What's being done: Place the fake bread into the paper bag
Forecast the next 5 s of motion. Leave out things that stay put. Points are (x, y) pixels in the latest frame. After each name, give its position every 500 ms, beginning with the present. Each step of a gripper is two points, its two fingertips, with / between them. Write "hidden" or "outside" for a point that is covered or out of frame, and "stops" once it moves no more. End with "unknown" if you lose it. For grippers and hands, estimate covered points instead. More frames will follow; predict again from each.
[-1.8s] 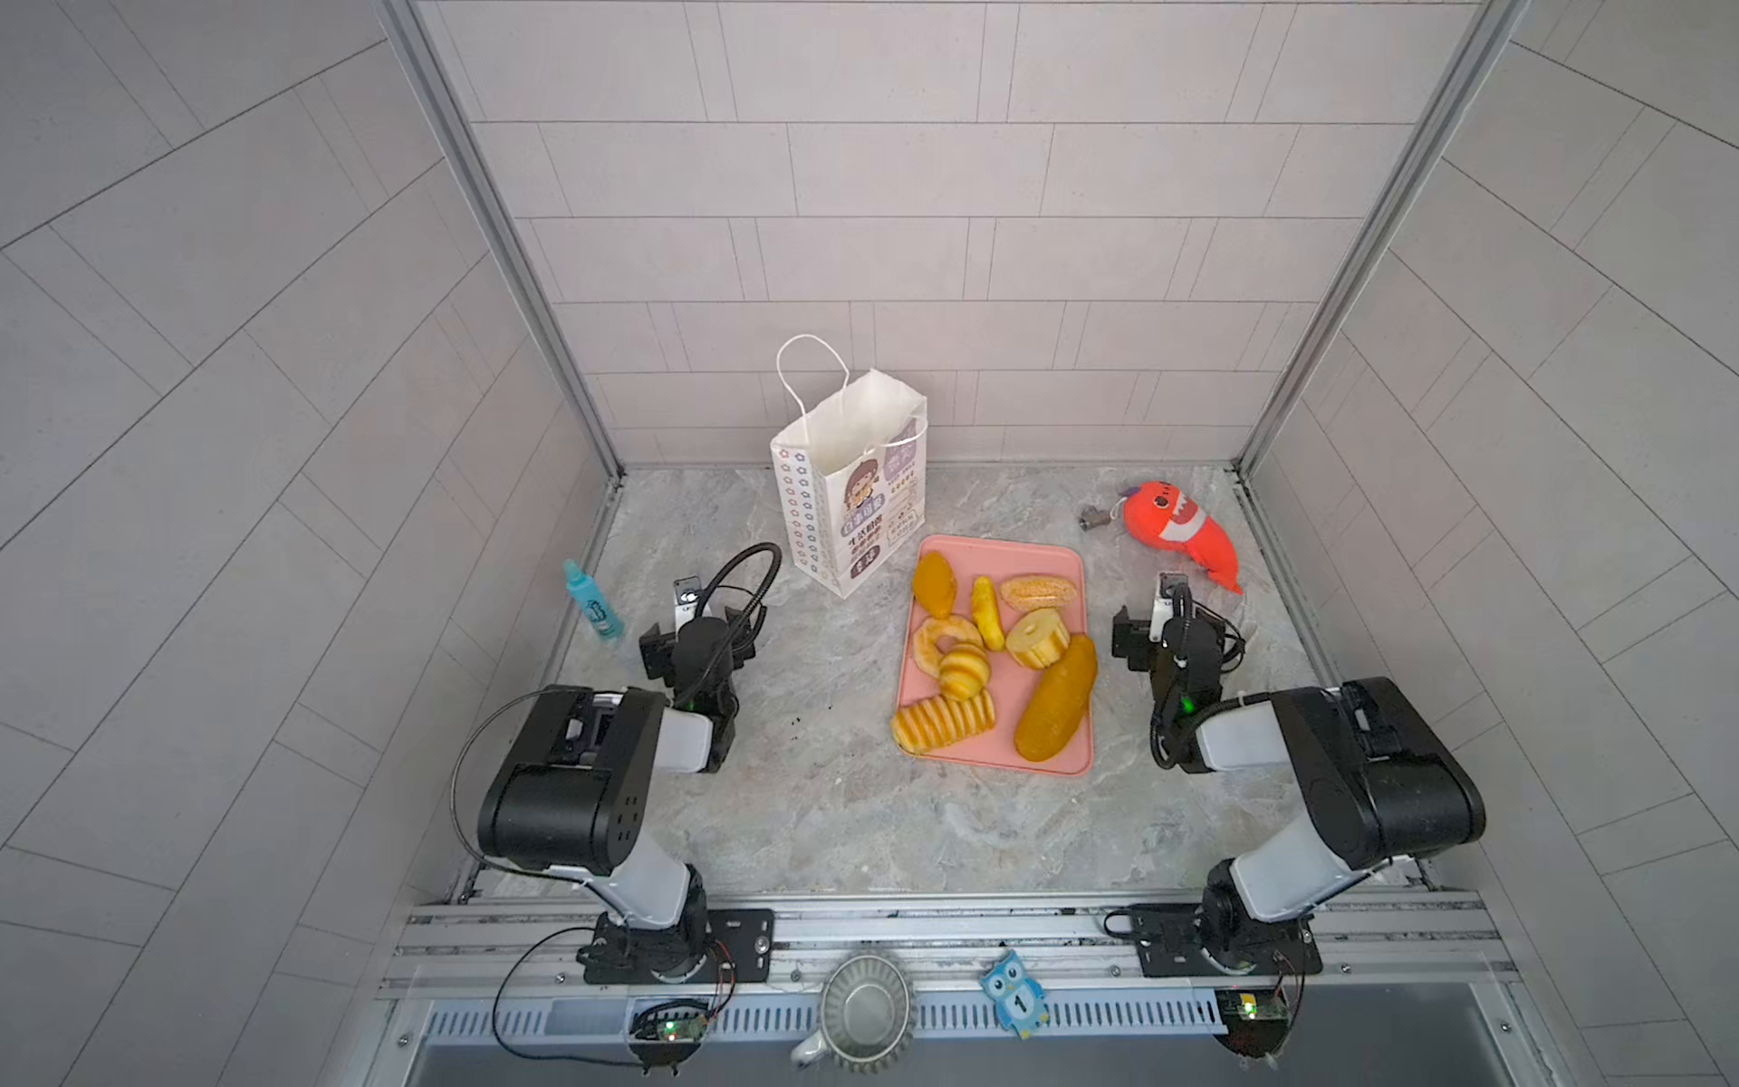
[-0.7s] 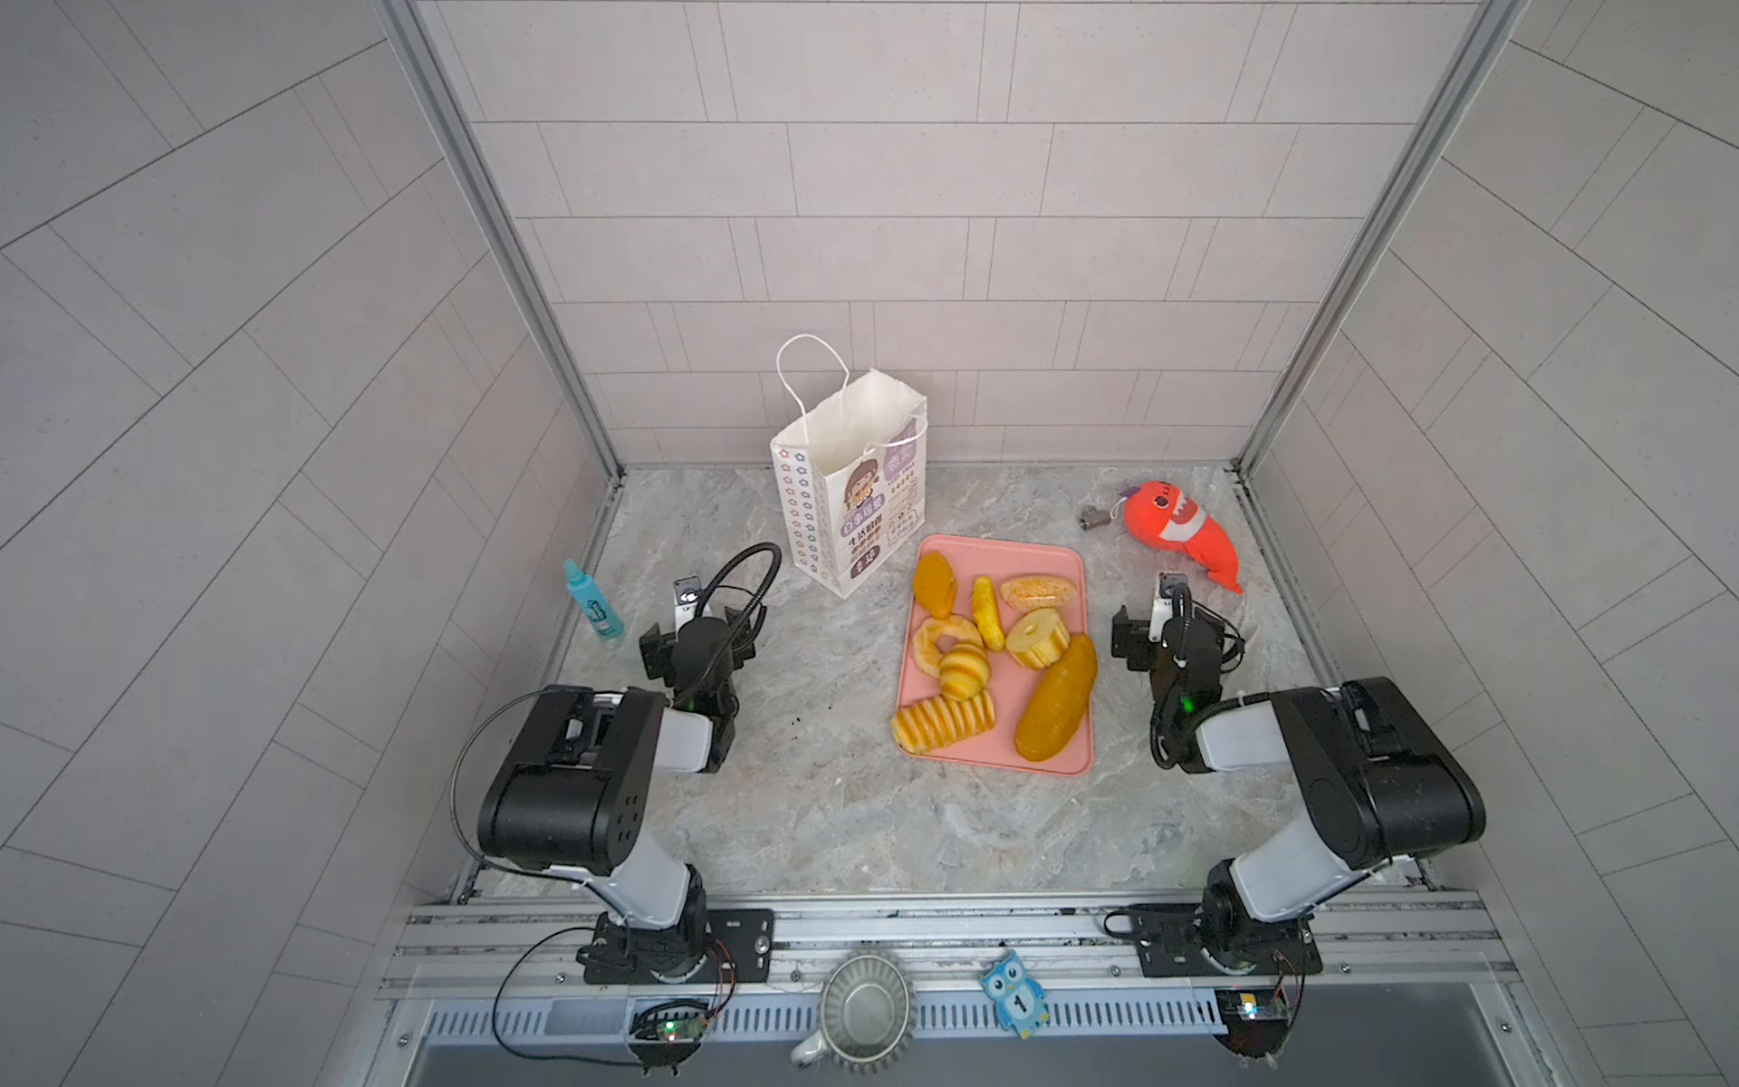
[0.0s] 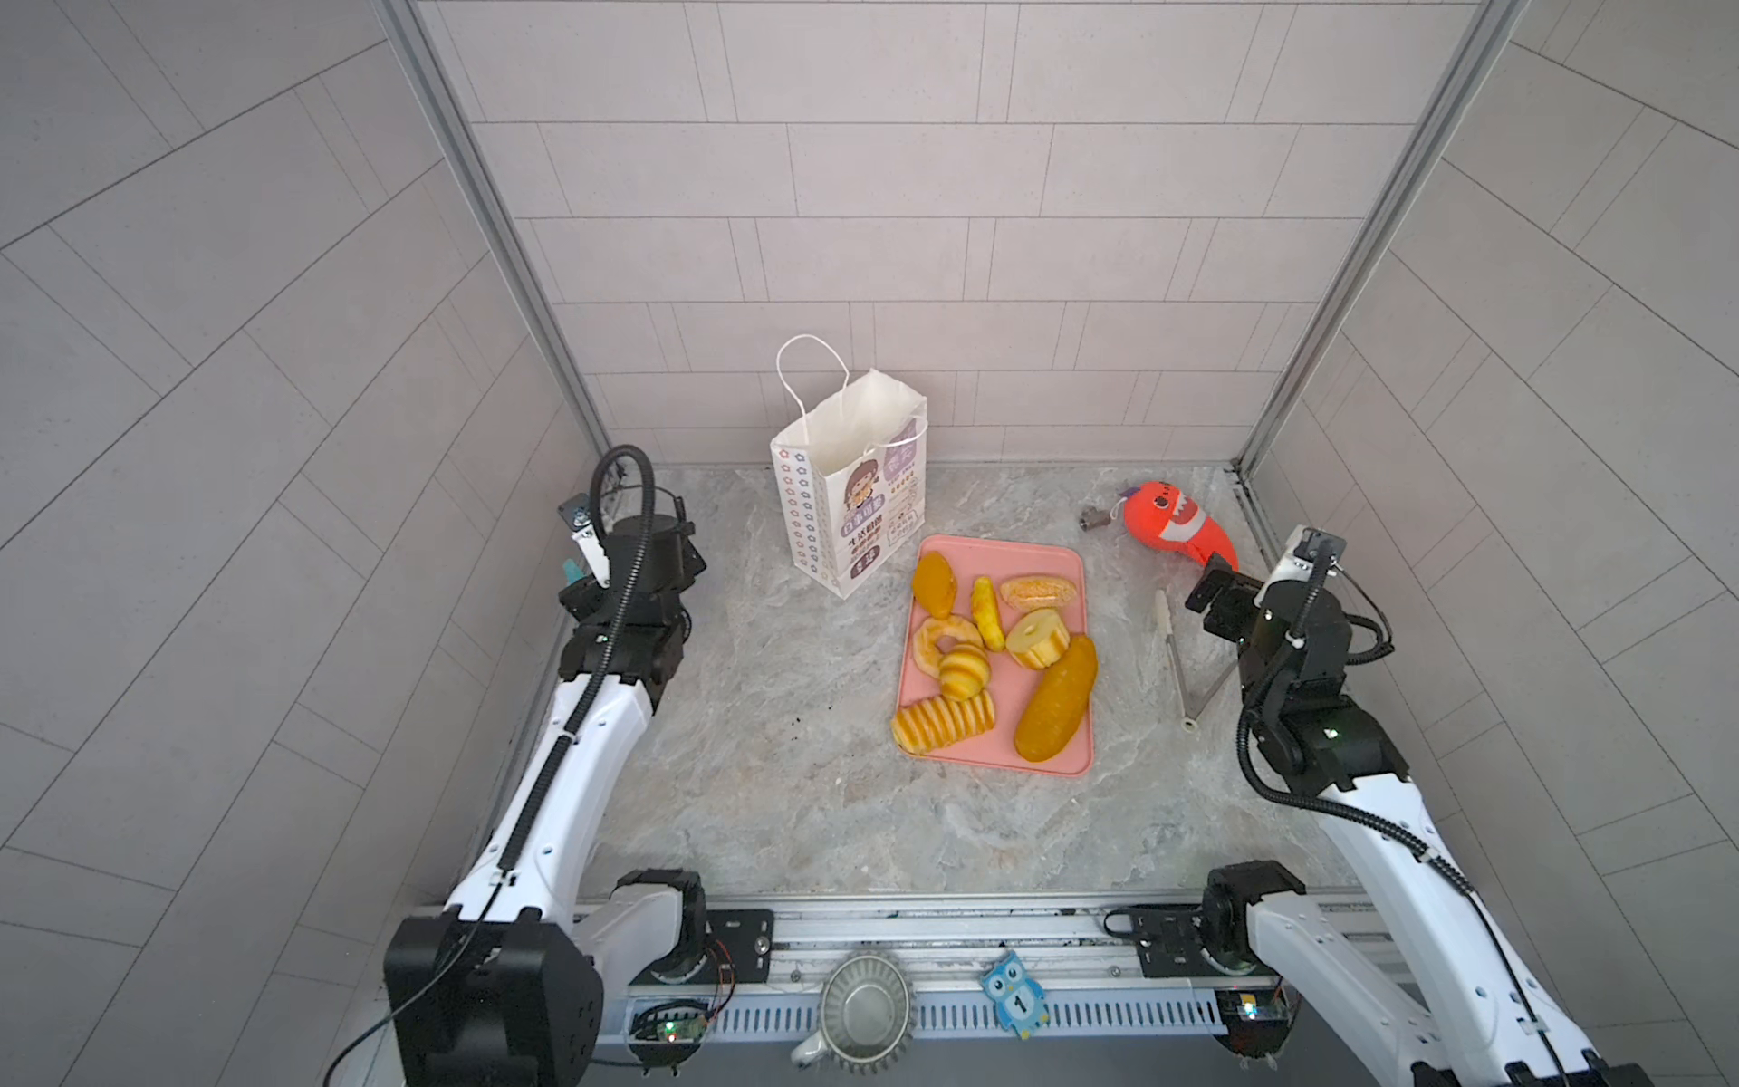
white paper bag: (851, 484) (851, 484) (851, 484) (851, 484) (837, 502) (821, 524) (805, 547) (796, 597) (798, 629) stops
left gripper: (592, 563)/(685, 530) (690, 486)/(723, 523) (757, 427)/(774, 472) (804, 414)/(809, 446) (793, 439)/(796, 465) (768, 472)/(773, 493) (744, 504)/(749, 522) (726, 571)/(732, 587) (720, 620)/(726, 636) (727, 604)/(742, 640) (727, 572)/(753, 625)
right gripper: (1204, 565)/(1266, 587) (1168, 658)/(1182, 621) (1151, 657)/(1146, 606) (1126, 663)/(1106, 614) (1122, 659)/(1103, 610) (1124, 651)/(1109, 602) (1127, 643)/(1116, 594) (1128, 643)/(1119, 594) (1129, 644)/(1121, 595) (1130, 642)/(1124, 594) (1143, 637)/(1149, 584)

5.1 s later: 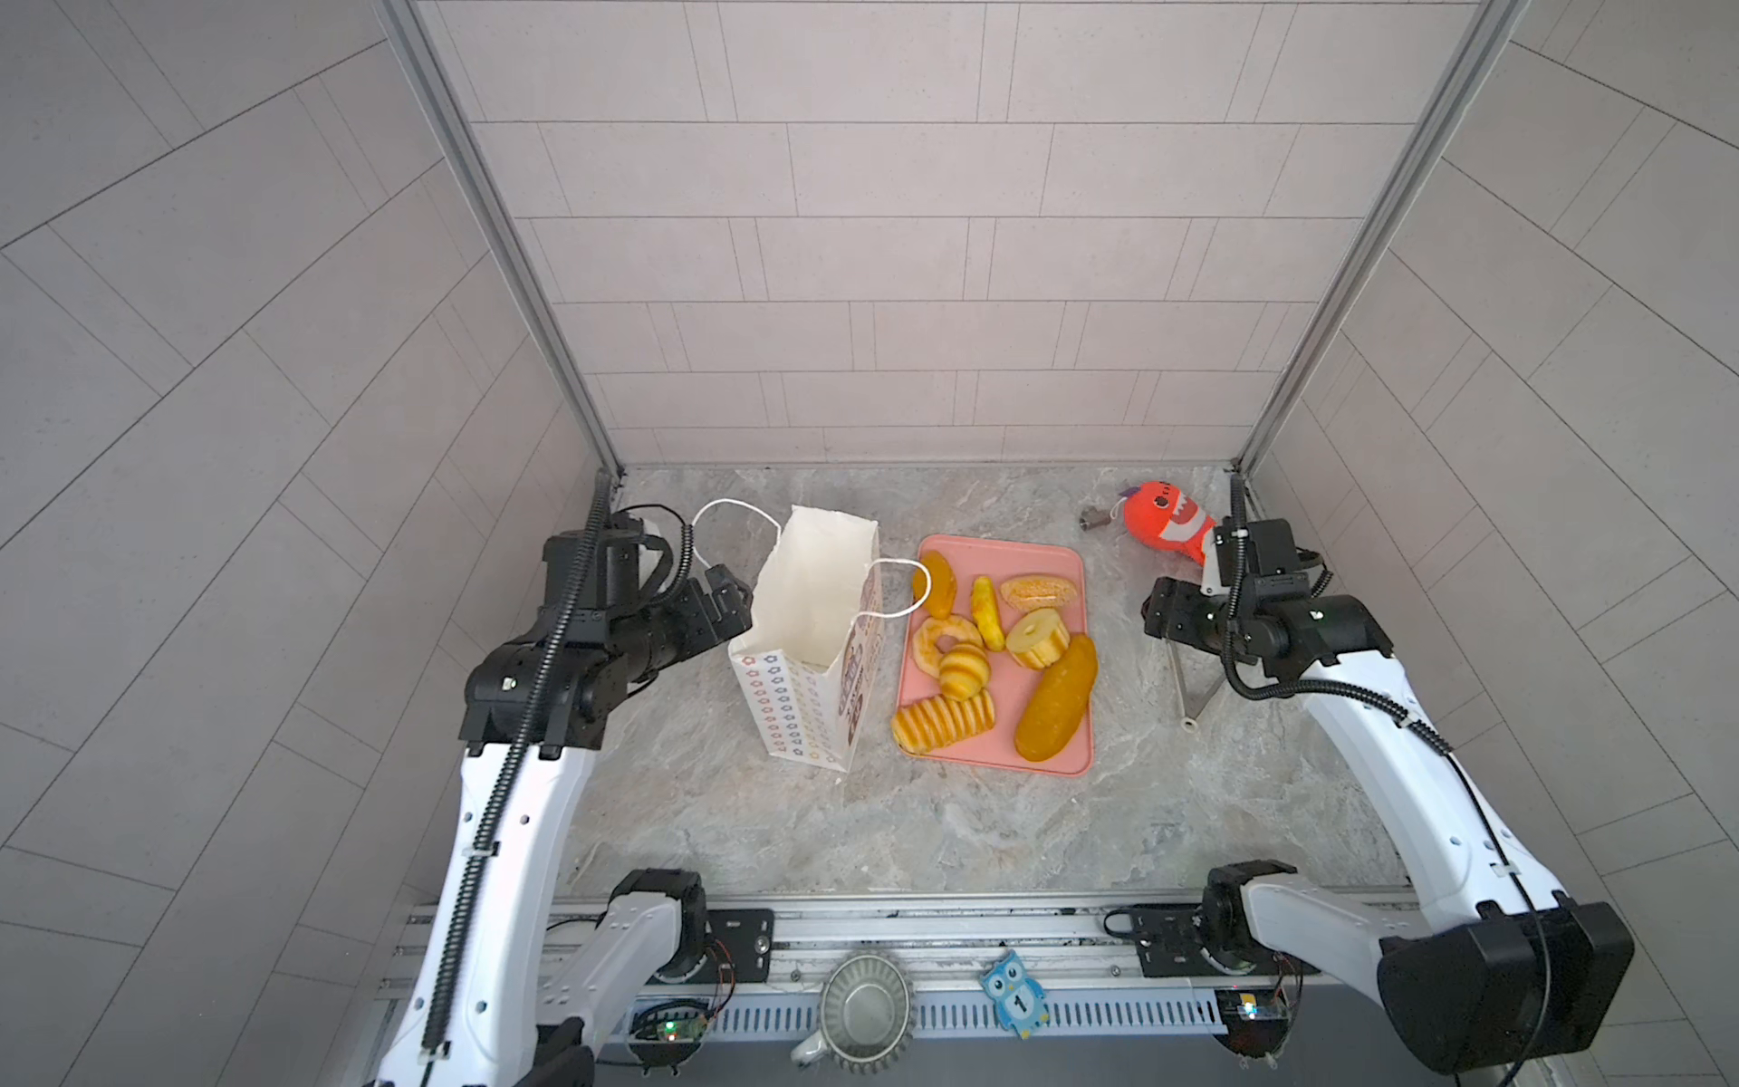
white-tipped metal tongs: (1193, 655) (1193, 655) (1193, 655) (1193, 655) (1193, 655) (1191, 655) (1181, 646) (1183, 641) (1188, 639) (1161, 633) (1127, 623)
left gripper: (726, 568)/(753, 622) (728, 601)/(747, 655) (736, 620)/(749, 672) (739, 626)/(750, 679) (739, 625)/(750, 679) (739, 625)/(750, 679) (739, 625)/(750, 679) (738, 624)/(750, 679) (735, 621)/(748, 677) (730, 611)/(745, 668) (716, 592)/(734, 650)
right gripper: (1147, 636)/(1157, 582) (1179, 655)/(1196, 609) (1168, 665)/(1205, 636) (1158, 672)/(1212, 658) (1153, 676)/(1215, 670) (1150, 677)/(1212, 674) (1154, 667)/(1202, 669) (1164, 666)/(1197, 669) (1169, 668)/(1204, 669) (1146, 665)/(1183, 659) (1115, 658)/(1153, 646)

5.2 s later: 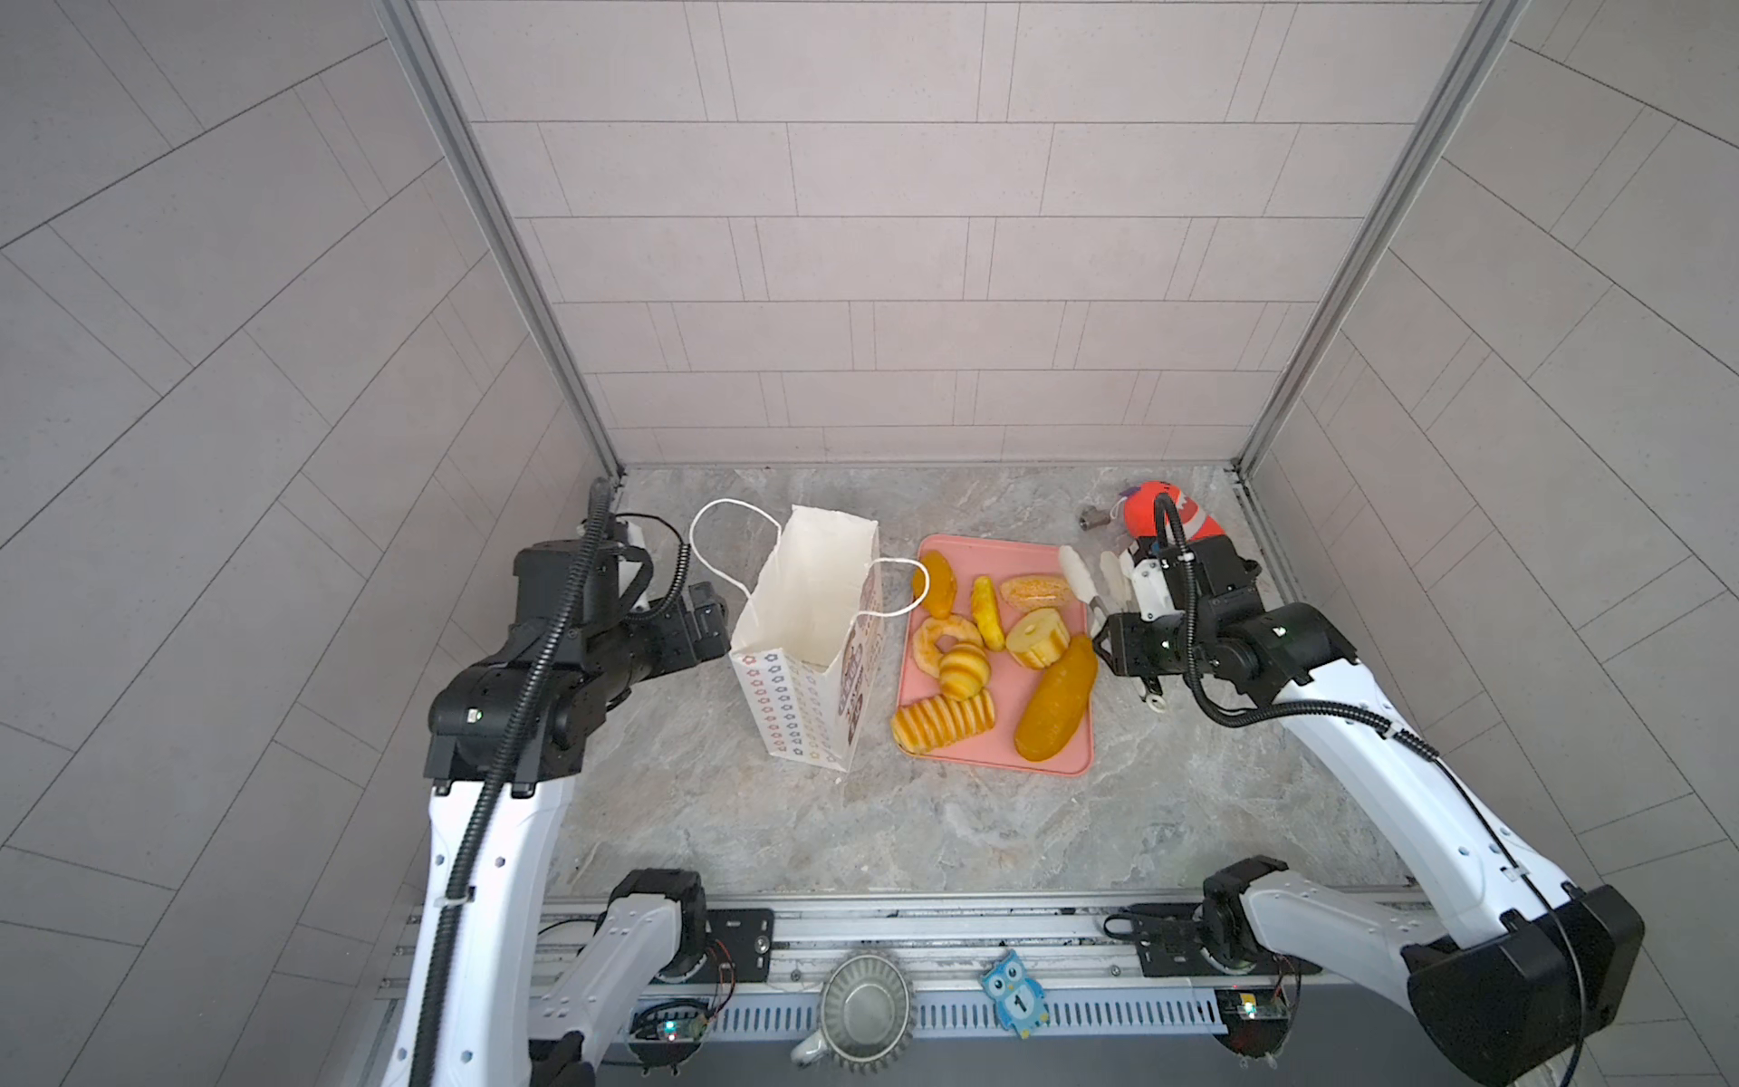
white-tipped metal tongs: (1117, 620) (1110, 638) (1113, 658) (1121, 669) (1127, 682) (1140, 715) (1139, 737) (1126, 739) (1116, 739) stops
left gripper: (709, 584)/(728, 644) (727, 574)/(745, 632) (755, 563)/(766, 617) (768, 568)/(772, 606) (755, 589)/(757, 608) (753, 595)/(756, 614) stops
right gripper: (1106, 655)/(1144, 641) (1099, 672)/(1137, 655) (1104, 689)/(1141, 670) (1112, 699)/(1148, 680) (1118, 714)/(1153, 694) (1127, 745)/(1162, 724) (1123, 767)/(1161, 745) (1107, 769)/(1145, 745) (1097, 769)/(1135, 745) (1089, 767)/(1127, 745) (1084, 767)/(1120, 745)

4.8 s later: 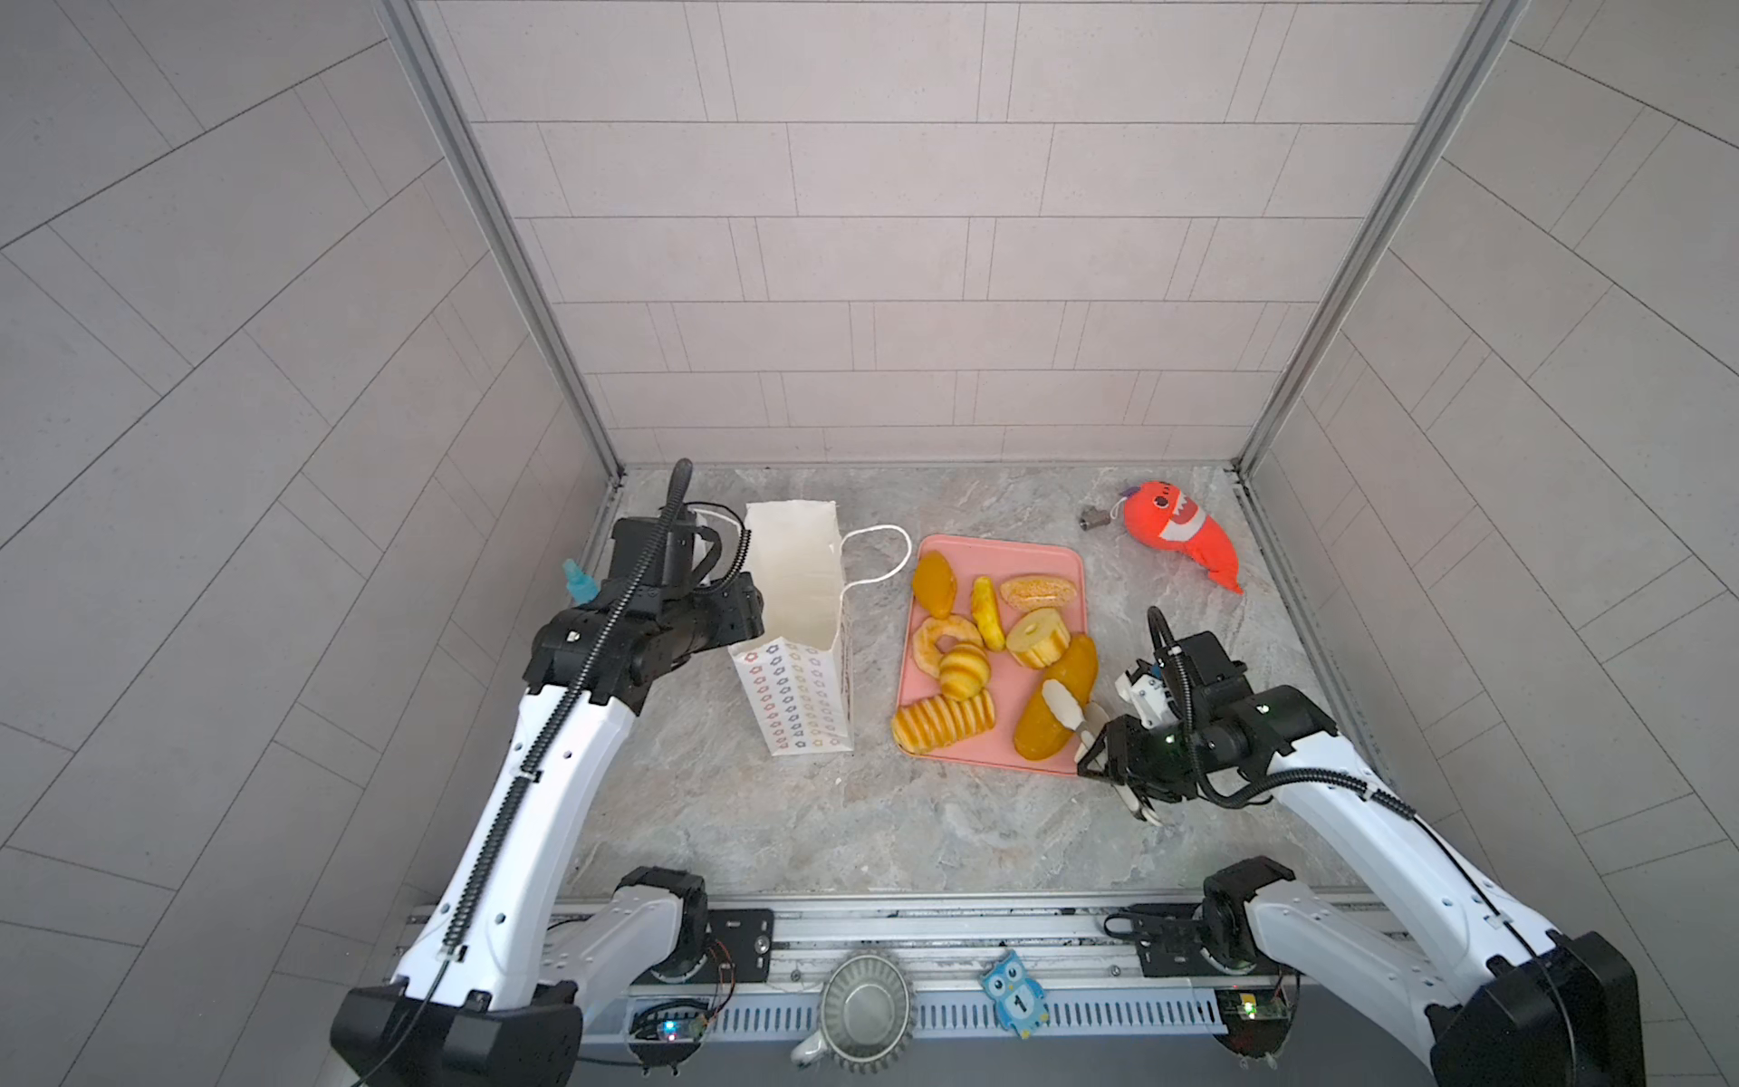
white-tipped metal tongs: (1103, 742) (1100, 739) (1116, 748) (1133, 747) (1149, 729) (1159, 652) (1127, 594) (1084, 545) (1014, 537) (942, 539) (892, 557)
long orange baguette: (1057, 696) (1057, 690) (1069, 694) (1086, 690) (1098, 664) (1111, 579) (1074, 514) (1023, 456) (944, 450) (866, 455) (816, 477)
right gripper: (1084, 769)/(1122, 745) (1084, 764)/(1117, 745) (1100, 774)/(1133, 755) (1116, 776)/(1149, 757) (1135, 757)/(1165, 740) (1147, 685)/(1177, 667) (1117, 630)/(1148, 610) (1076, 583)/(1108, 561) (1008, 575)/(1040, 552) (941, 576)/(970, 552) (895, 589)/(922, 565)

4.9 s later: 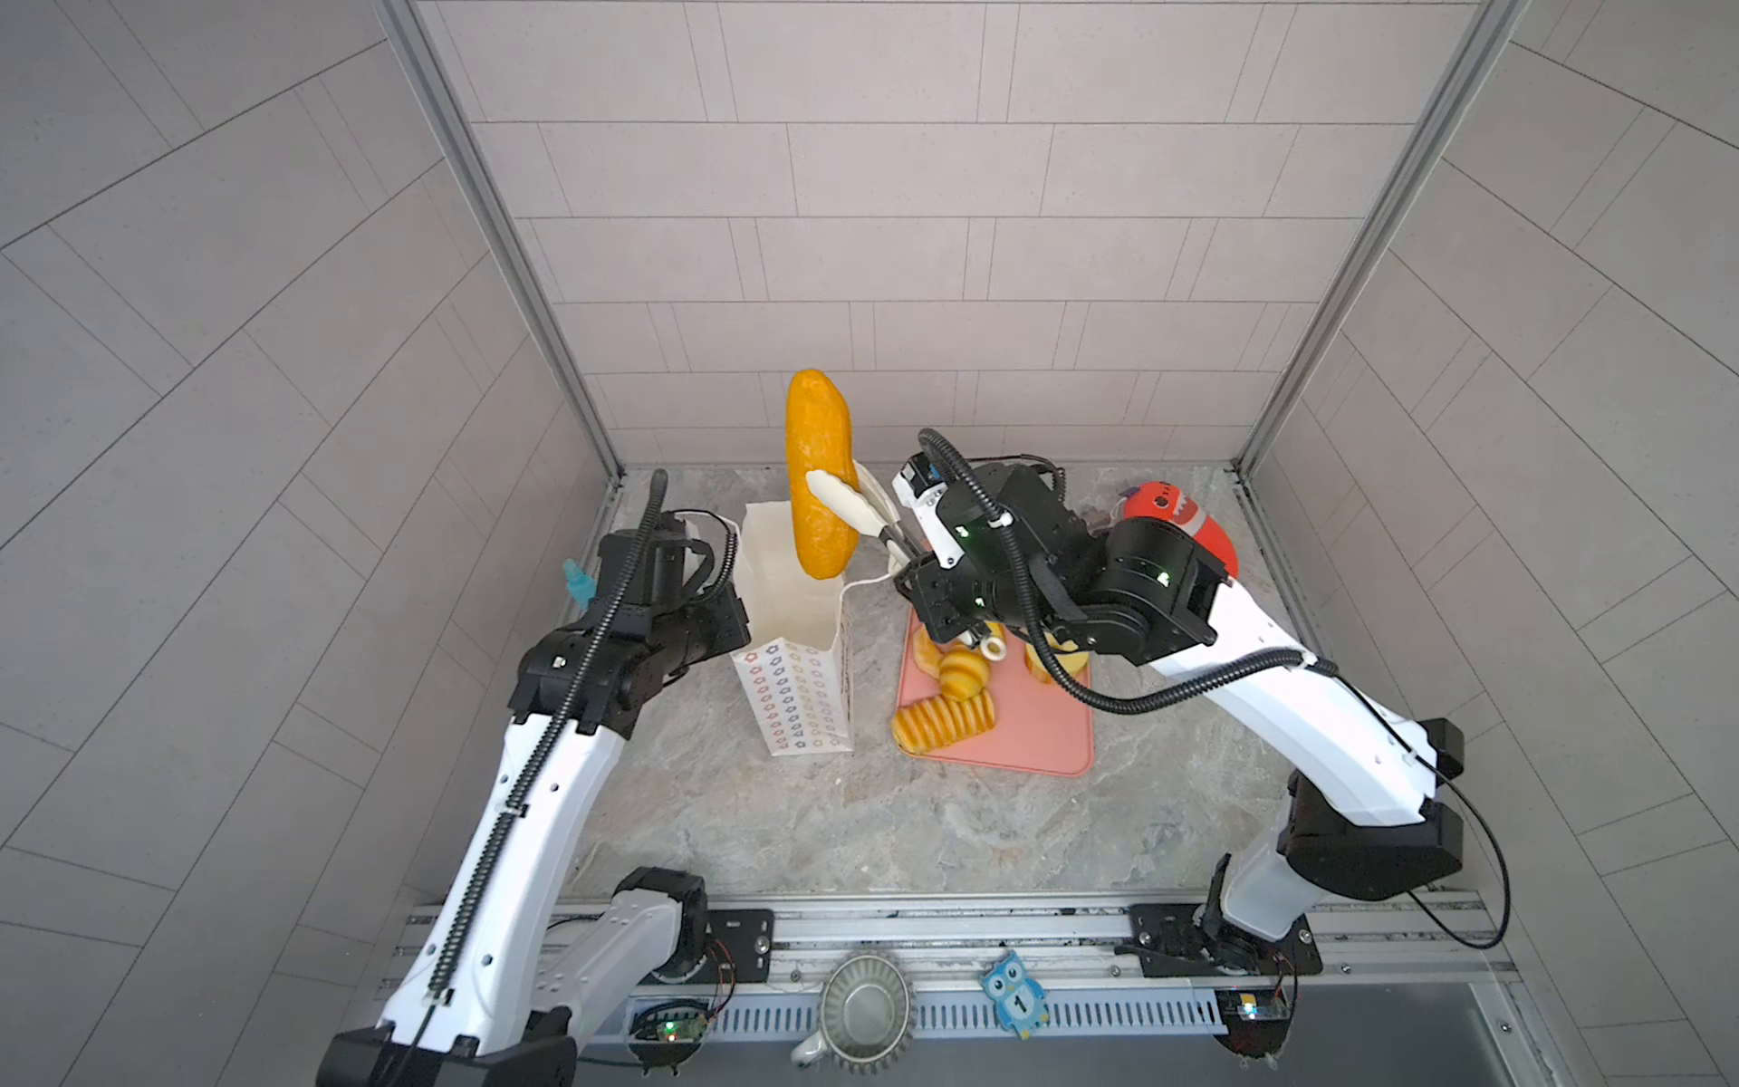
white-tipped metal tongs: (897, 554) (872, 569) (863, 584) (861, 601) (861, 611) (863, 611) (864, 611) (866, 609) (889, 585) (972, 596) (1069, 617)
long orange baguette: (821, 473) (798, 493) (789, 513) (788, 535) (788, 549) (793, 593) (798, 638) stops
right gripper: (899, 587)/(927, 563) (875, 597)/(902, 575) (862, 608)/(889, 587) (856, 622)/(883, 601) (853, 633)/(880, 611) (852, 634)/(884, 609) (851, 636)/(888, 606) (851, 634)/(891, 604) (877, 611)/(913, 586) (963, 626)/(999, 603) (1063, 652)/(1101, 630)

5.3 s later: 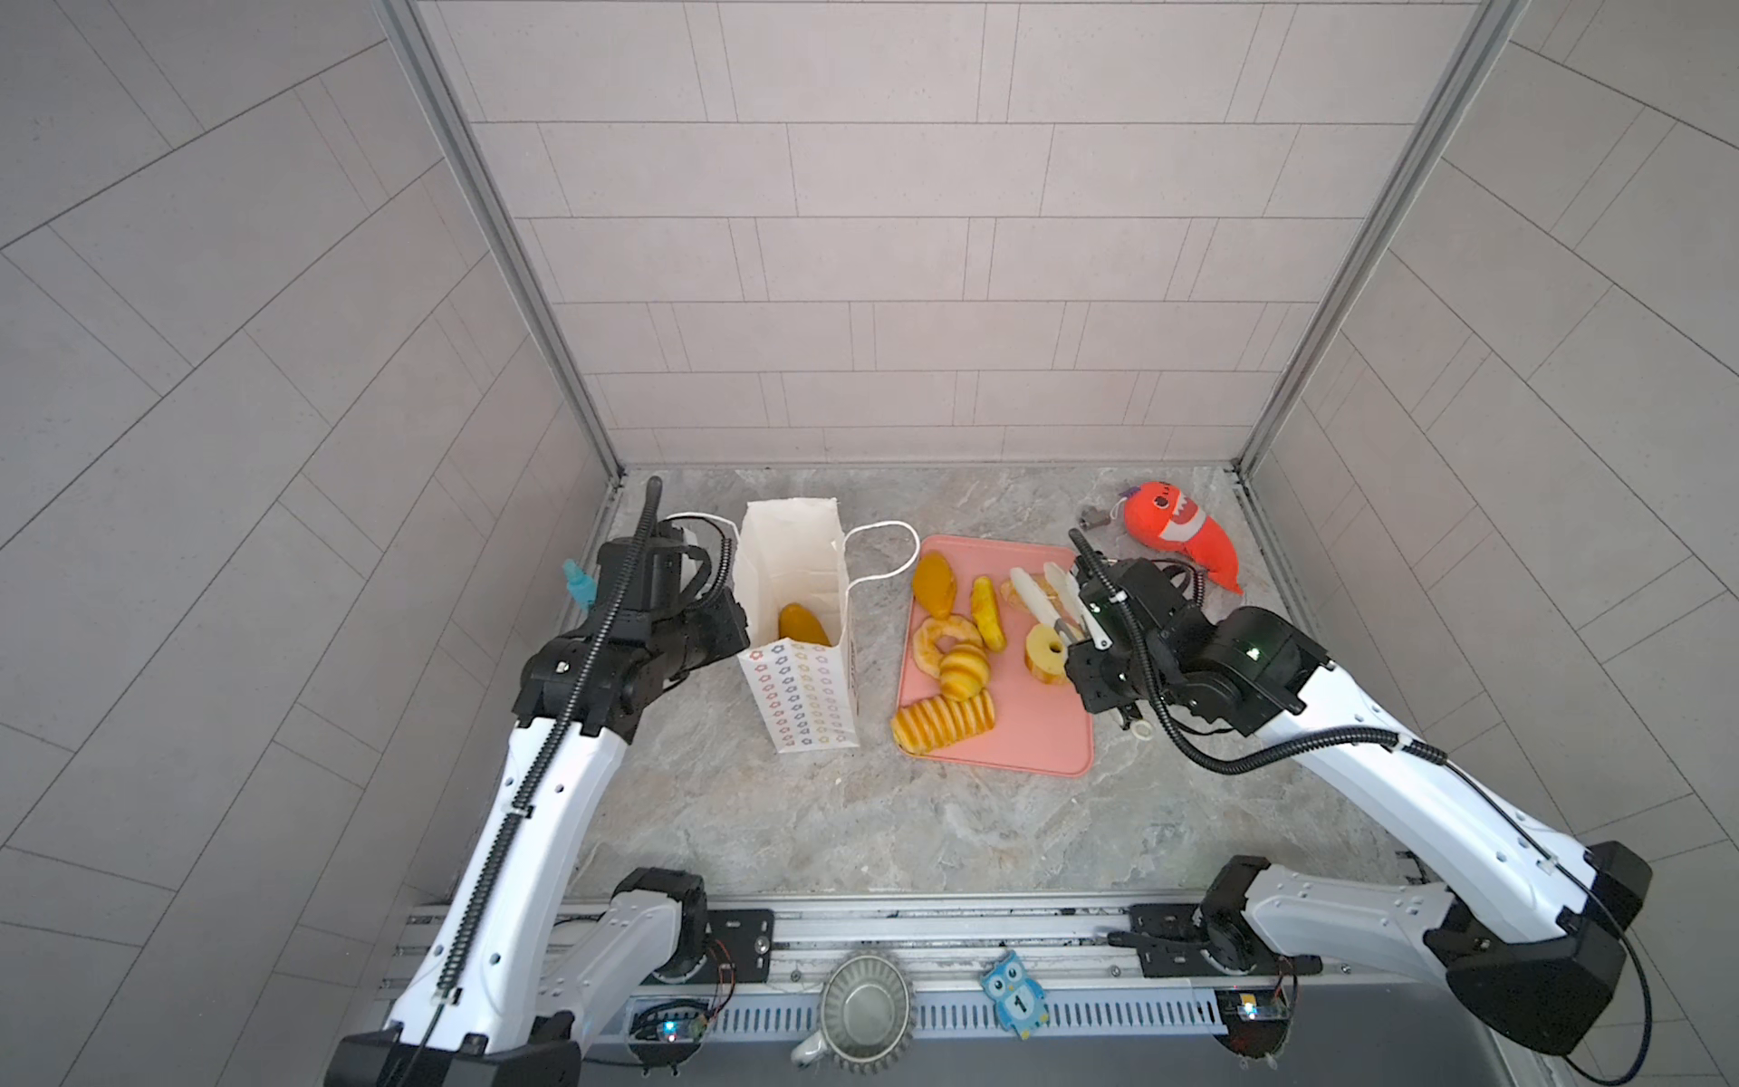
white-tipped metal tongs: (1076, 639) (1060, 682) (1043, 704) (1031, 711) (1020, 710) (1008, 711) (1000, 712) (1001, 711) (1007, 705) (1019, 693) (1030, 682)
small striped bread roll: (962, 671) (962, 671) (962, 671) (962, 671) (962, 671) (964, 669) (965, 669) (965, 667) (969, 658) (981, 642) (992, 628)
right gripper: (1068, 671)/(1106, 649) (1046, 712)/(1084, 688) (1033, 731)/(1068, 707) (1019, 739)/(1055, 714) (1007, 739)/(1044, 712) (996, 739)/(1032, 712) (986, 736)/(1021, 712) (987, 733)/(1020, 712) (996, 730)/(1026, 708) (1007, 719)/(1037, 697) (1016, 709)/(1046, 688)

